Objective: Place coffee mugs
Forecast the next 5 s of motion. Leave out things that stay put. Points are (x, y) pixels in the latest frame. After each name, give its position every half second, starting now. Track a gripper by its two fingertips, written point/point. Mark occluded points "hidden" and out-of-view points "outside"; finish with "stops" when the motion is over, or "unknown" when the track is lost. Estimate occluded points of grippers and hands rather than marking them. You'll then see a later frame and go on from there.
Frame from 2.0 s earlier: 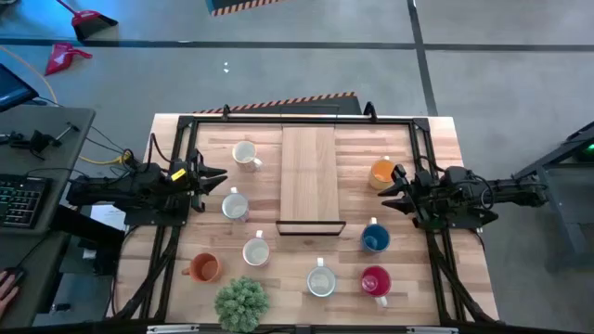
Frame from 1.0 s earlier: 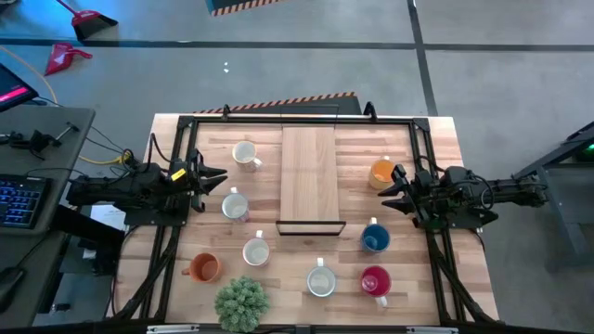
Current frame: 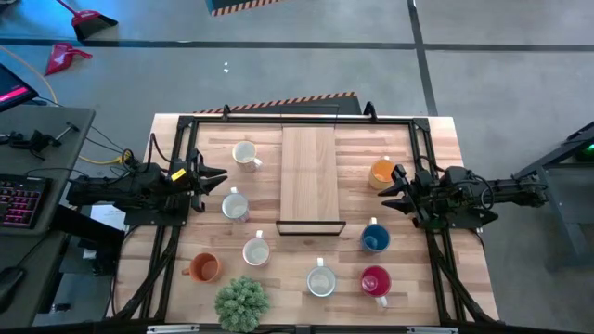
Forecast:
robot's left gripper: (228, 173)/(228, 176) (228, 173)/(228, 176) (226, 165)/(227, 168) (226, 167)/(226, 171) (223, 166)/(223, 170) (227, 162)/(227, 169) (238, 164)/(238, 171) stops
robot's right gripper: (381, 202)/(378, 196) (381, 202)/(378, 196) (380, 196)/(377, 190) (379, 190)/(377, 184) (375, 188)/(374, 182) (381, 173)/(381, 167) (381, 167)/(384, 161) (383, 177)/(387, 171) (376, 181)/(381, 177) (375, 183)/(380, 179) (374, 185)/(379, 181)

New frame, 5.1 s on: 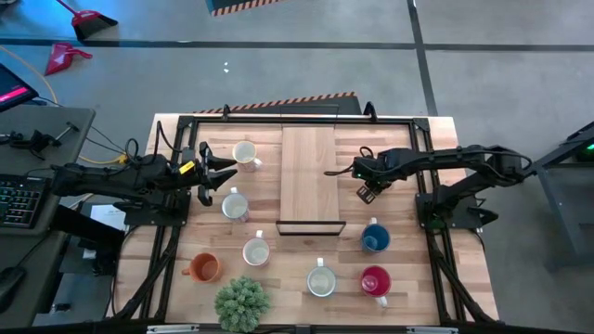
orange mug with white handle: hidden hidden hidden (338, 130) (327, 135) (325, 135) stops
robot's right gripper: (374, 186)/(377, 182) (370, 178)/(370, 178) (353, 140)/(354, 140) (321, 139)/(321, 139) (312, 147)/(312, 147) (316, 137)/(316, 137) (316, 134)/(316, 134) (315, 137)/(315, 137) (313, 136)/(315, 136) (309, 129)/(314, 128) (308, 147)/(312, 144)

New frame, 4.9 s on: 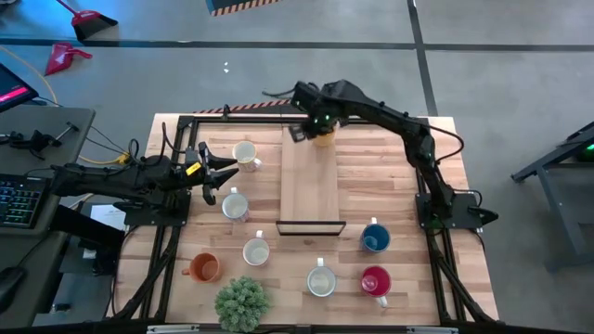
robot's left gripper: (238, 162)/(239, 169) (240, 171)/(240, 179) (239, 169)/(239, 177) (240, 166)/(242, 173) (238, 150)/(243, 160) (243, 156)/(248, 166) (243, 157)/(248, 167) (250, 155)/(254, 165) (250, 154)/(254, 164) (251, 160)/(252, 163) (251, 161)/(251, 162)
robot's right gripper: (310, 139)/(315, 138) (311, 166)/(314, 162) (354, 180)/(356, 176) (363, 194)/(365, 191) (372, 190)/(373, 187) (374, 190)/(376, 186) (374, 191)/(376, 187) (374, 195)/(376, 191) stops

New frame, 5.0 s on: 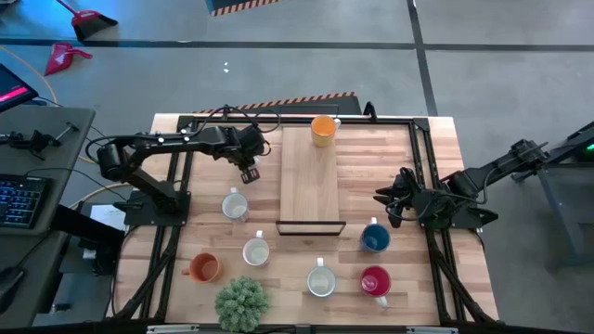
white mug: (245, 154) (258, 145) (274, 138) (291, 133) (291, 132) stops
robot's left gripper: (251, 161)/(251, 162) (262, 149)/(262, 149) (282, 146)/(282, 147) (295, 141)/(295, 141) (293, 136)/(293, 136) (295, 138)/(295, 138) (294, 141)/(294, 141) (297, 141)/(297, 142) (300, 133)/(301, 135) (302, 125)/(303, 130) (262, 145)/(263, 149)

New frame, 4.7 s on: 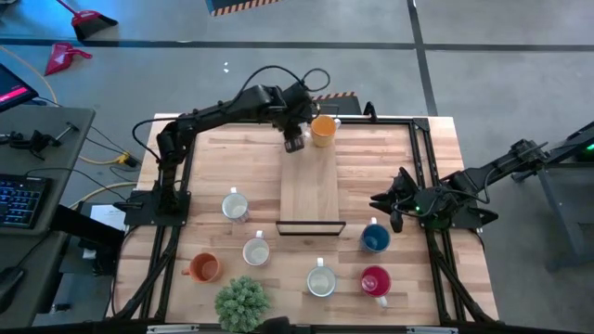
robot's left gripper: (295, 129)/(297, 134) (248, 147)/(249, 152) (225, 176)/(226, 180) (245, 186)/(245, 190) stops
robot's right gripper: (370, 204)/(371, 200) (372, 200)/(373, 195) (375, 195)/(376, 191) (381, 194)/(381, 190) (381, 216)/(382, 213) (380, 228)/(381, 225) (381, 227)/(382, 222) (374, 228)/(376, 223) stops

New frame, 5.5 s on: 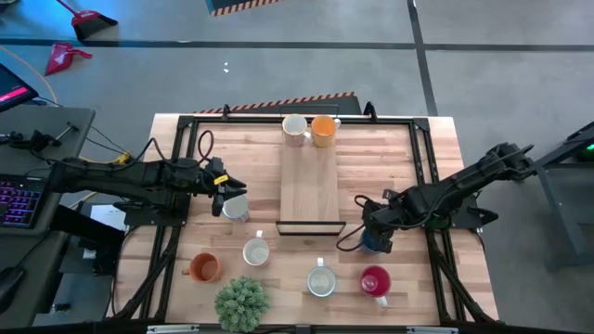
blue mug with white handle: (373, 239) (371, 241) (370, 243) (373, 234) (363, 206) (344, 170) (321, 161) (324, 160) stops
robot's right gripper: (375, 228)/(376, 223) (373, 230)/(374, 225) (375, 227)/(376, 225) (376, 218)/(376, 218) (381, 193)/(381, 193) (355, 161)/(355, 161) (331, 154)/(331, 154) stops

